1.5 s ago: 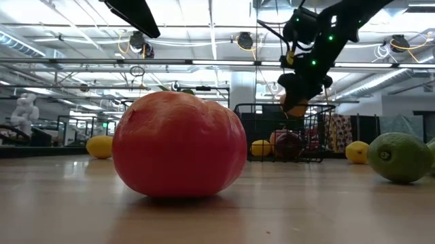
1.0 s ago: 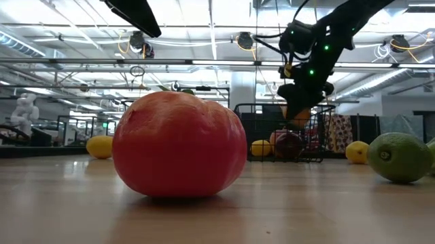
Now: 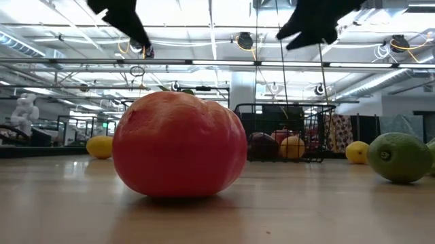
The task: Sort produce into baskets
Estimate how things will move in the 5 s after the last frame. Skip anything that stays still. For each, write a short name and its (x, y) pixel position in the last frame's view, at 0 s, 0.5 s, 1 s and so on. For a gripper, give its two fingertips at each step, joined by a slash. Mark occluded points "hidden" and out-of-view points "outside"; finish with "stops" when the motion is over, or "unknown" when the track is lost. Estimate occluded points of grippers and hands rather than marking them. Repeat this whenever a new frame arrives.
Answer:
robot's left gripper: (147, 39)/(149, 45) (69, 55)/(53, 40) outside outside (0, 110)/outside outside outside outside outside outside outside
robot's right gripper: (277, 39)/(286, 48) (289, 24)/(290, 35) (293, 22)/(293, 34) (294, 24)/(294, 35) (298, 31)/(297, 40) (301, 36)/(300, 44) (301, 36)/(300, 45) (304, 33)/(301, 45) stops

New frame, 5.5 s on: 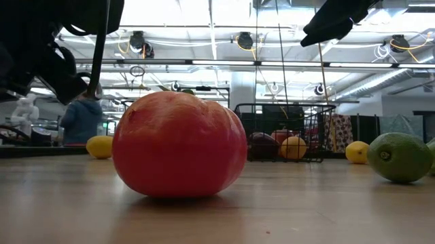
red bell pepper: hidden hidden hidden hidden (167, 56) (202, 42) (216, 57) hidden hidden hidden hidden
robot's left gripper: outside outside outside outside (134, 52)/(134, 51) (224, 13)/(225, 12) (222, 33)/(223, 33) (205, 92)/(206, 91) (205, 118)/(206, 118) (204, 123)/(206, 123) (200, 116)/(206, 116)
robot's right gripper: (305, 33)/(301, 45) (305, 33)/(301, 45) (305, 33)/(301, 45) (305, 33)/(301, 45) (305, 33)/(301, 45) (305, 33)/(301, 45) (307, 36)/(303, 47) (304, 33)/(297, 40) (288, 15)/(282, 19) (291, 21)/(284, 24) (291, 20)/(285, 24)

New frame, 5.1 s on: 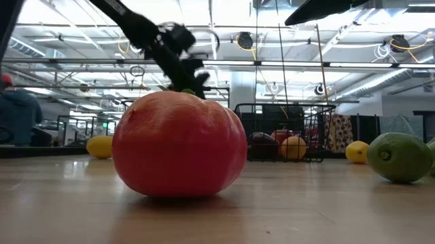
robot's left gripper: (201, 105)/(206, 104) (187, 84)/(191, 82) (178, 82)/(180, 79) (172, 61)/(170, 53) (166, 42)/(160, 29) (161, 40)/(153, 27) (164, 41)/(157, 29) (165, 42)/(159, 30) stops
robot's right gripper: (291, 21)/(285, 24) (297, 25)/(291, 34) (389, 12)/(352, 53) outside outside/(425, 110) outside/(433, 119) outside outside outside outside outside

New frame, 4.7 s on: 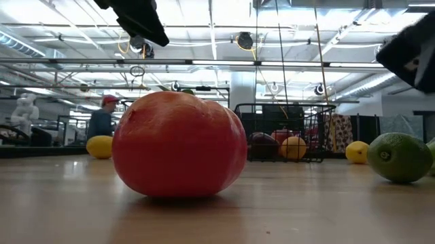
robot's left gripper: (166, 43)/(161, 32) (166, 43)/(160, 33) (165, 44)/(160, 33) (166, 43)/(160, 33) (168, 43)/(163, 33) (168, 43)/(163, 33) (167, 44)/(162, 34) (167, 44)/(162, 34) (167, 44)/(162, 34) (152, 46)/(147, 39) (126, 37)/(126, 34)
robot's right gripper: outside/(432, 89) outside/(424, 119) outside outside outside outside outside outside outside outside (203, 32)/(202, 19)

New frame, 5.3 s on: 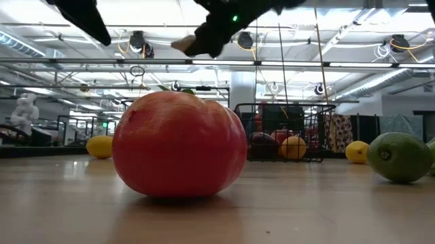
small beige vegetable: (185, 45) (186, 52) (169, 85) hidden hidden hidden hidden hidden hidden hidden hidden
robot's left gripper: (110, 45)/(110, 42) (111, 40)/(111, 37) (111, 35)/(110, 30) (114, 35)/(113, 30) (114, 34)/(113, 30) (115, 35)/(116, 30) (131, 44)/(132, 42) (178, 1)/outside (203, 65)/(203, 62) stops
robot's right gripper: (187, 52)/(193, 46) (181, 56)/(189, 60) (167, 87)/(176, 90) (169, 97)/(180, 102) (179, 65)/(186, 73) (250, 11)/(249, 20) (283, 57)/(276, 55) (288, 76)/(281, 76) (356, 86)/(351, 82) (434, 70)/(418, 70) outside

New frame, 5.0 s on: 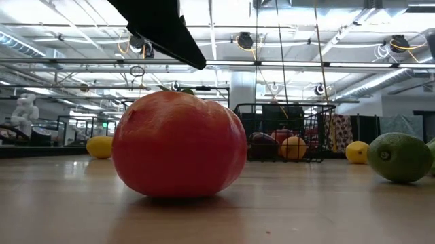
large red tomato: (179, 144) (179, 144) (179, 144) (179, 144) (179, 144) (179, 144) (180, 144) (183, 143) (193, 133) (209, 116) (218, 106)
pale green vegetable: (433, 156) (430, 154) (427, 152) stops
robot's left gripper: (203, 66)/(202, 62) (203, 66)/(202, 62) (191, 77)/(189, 75) (145, 76)/(132, 74) (167, 66)/(144, 75) (180, 89)/(156, 110) (182, 81)/(158, 103) (179, 81)/(154, 101) (162, 86)/(160, 87) (183, 58)/(182, 58) (218, 55)/(217, 55)
robot's right gripper: outside outside outside (378, 8)/(358, 22) (327, 26)/(319, 32) (306, 40)/(302, 42) (306, 41)/(303, 42) (306, 41)/(303, 43) (306, 41)/(303, 42) (306, 40)/(302, 42) (313, 42)/(308, 46)

